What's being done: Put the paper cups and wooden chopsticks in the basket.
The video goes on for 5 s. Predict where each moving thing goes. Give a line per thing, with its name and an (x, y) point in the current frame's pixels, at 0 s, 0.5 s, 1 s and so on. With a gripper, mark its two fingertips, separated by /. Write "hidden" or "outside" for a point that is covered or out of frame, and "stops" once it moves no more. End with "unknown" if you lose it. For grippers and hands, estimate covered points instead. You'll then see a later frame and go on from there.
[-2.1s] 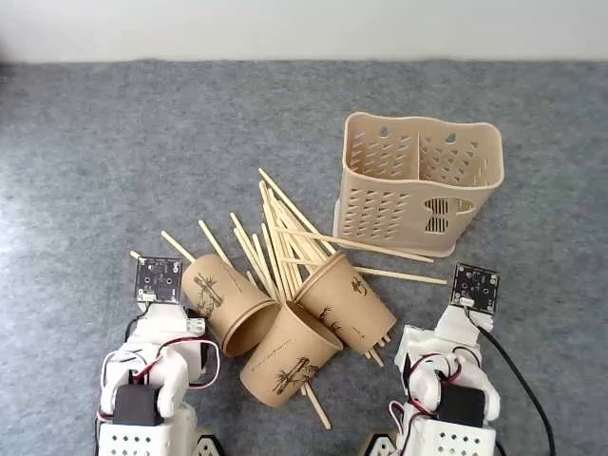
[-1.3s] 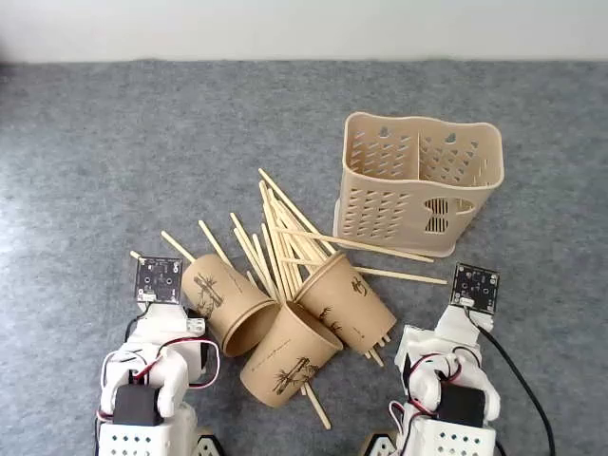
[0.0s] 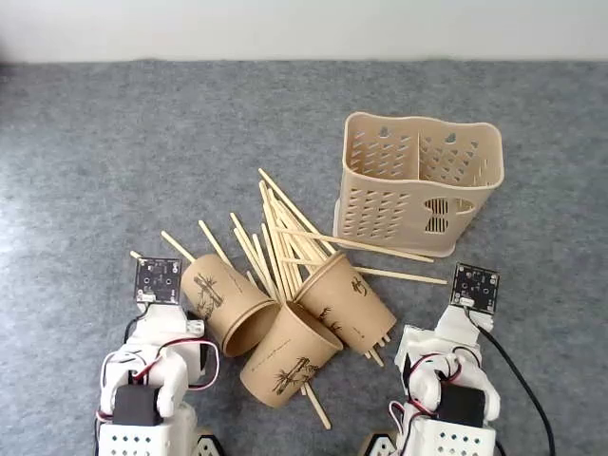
brown paper cup: (229, 304) (229, 304) (229, 304) (229, 304) (230, 303) (224, 298) (212, 289) (219, 296) (223, 316) (208, 332) (185, 337)
brown paper cup: (290, 354) (290, 354) (290, 354) (290, 354) (290, 354) (290, 354) (290, 354) (290, 355) (294, 361) (292, 363) (271, 347)
left gripper: (170, 311)/(182, 311) (156, 295)/(173, 295) (152, 271)/(176, 283) (170, 284)/(210, 306) (200, 296)/(236, 321) (216, 299)/(243, 321) (218, 298)/(234, 313) (208, 293)/(217, 301) (181, 282)/(192, 288) (177, 299)/(200, 312) (182, 321)/(217, 343)

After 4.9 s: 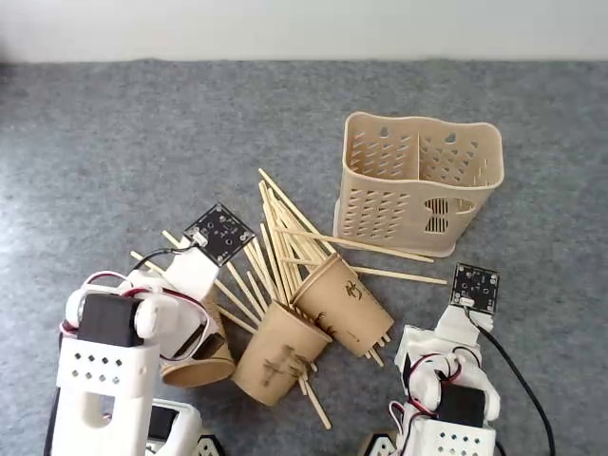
brown paper cup: (194, 336) (151, 340) (147, 340) (148, 340) (148, 338) (144, 330) (143, 330) (131, 358) (147, 335) (136, 330) (132, 326)
brown paper cup: (280, 353) (232, 323) (215, 317) (215, 317) (218, 318) (228, 321) stops
left gripper: (184, 320)/(219, 342) (172, 322)/(209, 346) (135, 302)/(176, 330) (122, 317)/(154, 348) (113, 331)/(135, 361) (118, 337)/(130, 354) (118, 341)/(126, 351) (106, 342)/(115, 351) (124, 312)/(134, 320) (114, 307)/(127, 316) (98, 310)/(115, 317)

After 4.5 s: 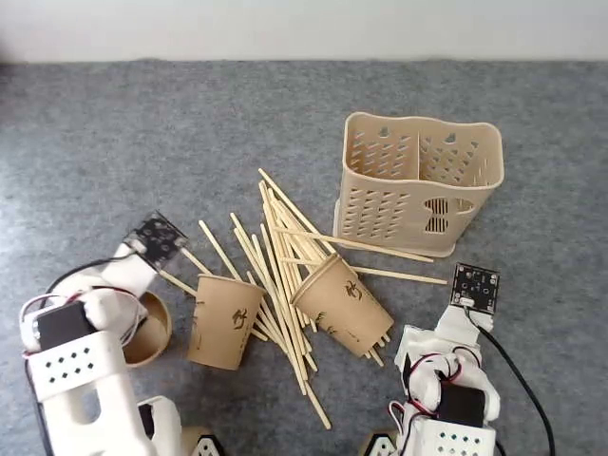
brown paper cup: (136, 330) (132, 326) (129, 323) (126, 320) stops
left gripper: (114, 307)/(127, 316) (98, 310)/(115, 317) (81, 313)/(103, 318) (70, 313)/(96, 315) (79, 302)/(111, 296) (74, 294)/(110, 281) (58, 294)/(93, 278) (44, 301)/(76, 281) (46, 303)/(78, 283) stops
right gripper: (440, 330)/(449, 332) (440, 330)/(449, 332) (440, 330)/(449, 332) (440, 330)/(449, 332) (440, 330)/(449, 332) (436, 324)/(445, 326) (415, 291)/(427, 289) (374, 268)/(392, 257) (302, 281)/(326, 256) (249, 298)/(269, 264) (221, 299)/(238, 264)

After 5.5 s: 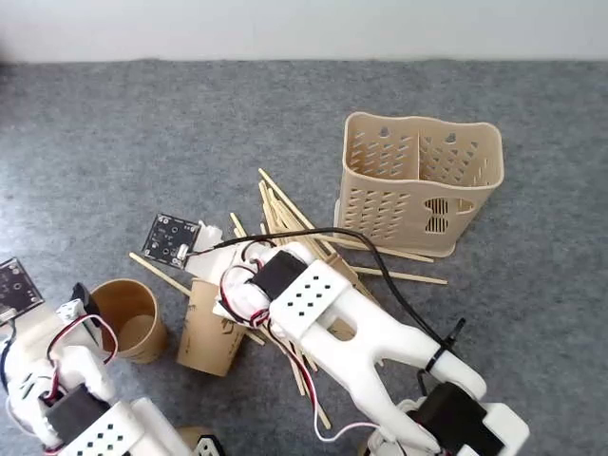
brown paper cup: (216, 326) (225, 300) (252, 264) (258, 235) (229, 233) (190, 262) (179, 277) (187, 269) (192, 275) (192, 275) (182, 272)
left gripper: (47, 303)/(79, 283) (47, 303)/(79, 283) (47, 303)/(79, 283) (46, 302)/(77, 281) (38, 294)/(68, 273) (14, 293)/(36, 270) (0, 302)/(10, 277) (0, 313)/(10, 288) (2, 321)/(23, 297) (7, 326)/(31, 302) (9, 327)/(32, 303)
right gripper: (220, 293)/(229, 276) (234, 269)/(240, 256) (257, 236)/(263, 224) (264, 214)/(268, 202) (239, 221)/(245, 207) (187, 248)/(192, 235) (160, 257)/(166, 246) (206, 254)/(215, 235) (245, 262)/(260, 236) (218, 272)/(242, 249) (201, 272)/(220, 255)

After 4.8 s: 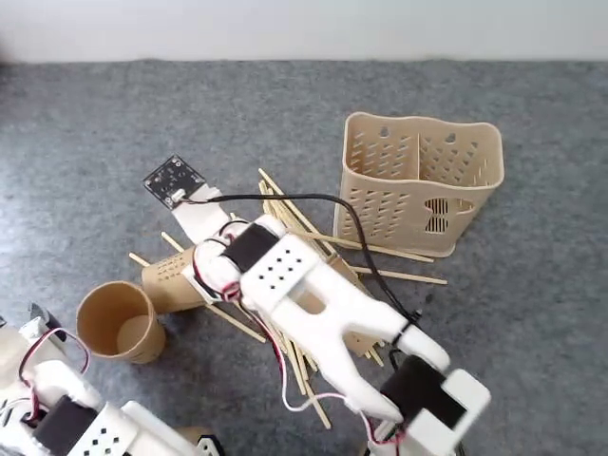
brown paper cup: (190, 276) (170, 265) (208, 284) (225, 335) (228, 417) stops
brown paper cup: (342, 305) (342, 305) (342, 305) (342, 305) (342, 305) (342, 305) (342, 304) (350, 310) (360, 320) (360, 320) (374, 338)
left gripper: (9, 327)/(32, 303) (9, 327)/(32, 303) (10, 328)/(35, 305) (10, 328)/(34, 305) (10, 328)/(34, 305) (12, 328)/(36, 306) (18, 326)/(43, 304) (23, 324)/(49, 301) stops
right gripper: (204, 276)/(229, 255) (196, 265)/(207, 256) (227, 273)/(237, 262) (258, 272)/(268, 263) (263, 292)/(274, 282) (279, 268)/(295, 256) (290, 267)/(313, 252) (312, 277)/(340, 261) (346, 287)/(373, 272) (337, 300)/(363, 277) (356, 318)/(375, 302)

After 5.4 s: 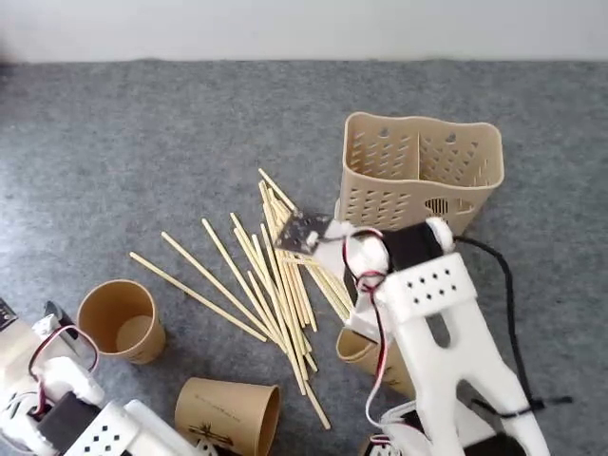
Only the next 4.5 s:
brown paper cup: (385, 352) (404, 348) (442, 349) (444, 357) (446, 365) (439, 361) (430, 354) (421, 346) (347, 331) (257, 313)
left gripper: (23, 324)/(49, 301) (23, 324)/(49, 301) (23, 324)/(49, 301) (22, 324)/(49, 300) (21, 323)/(48, 299) (15, 317)/(39, 293) (8, 309)/(28, 285) (1, 302)/(16, 277) outside outside
right gripper: (371, 332)/(384, 322) (414, 328)/(425, 323) (464, 330)/(474, 326) (464, 346)/(474, 341) (464, 362)/(475, 356) (458, 361)/(470, 353) (452, 354)/(463, 346) (445, 348)/(456, 339) (373, 325)/(384, 315) (285, 298)/(296, 287)

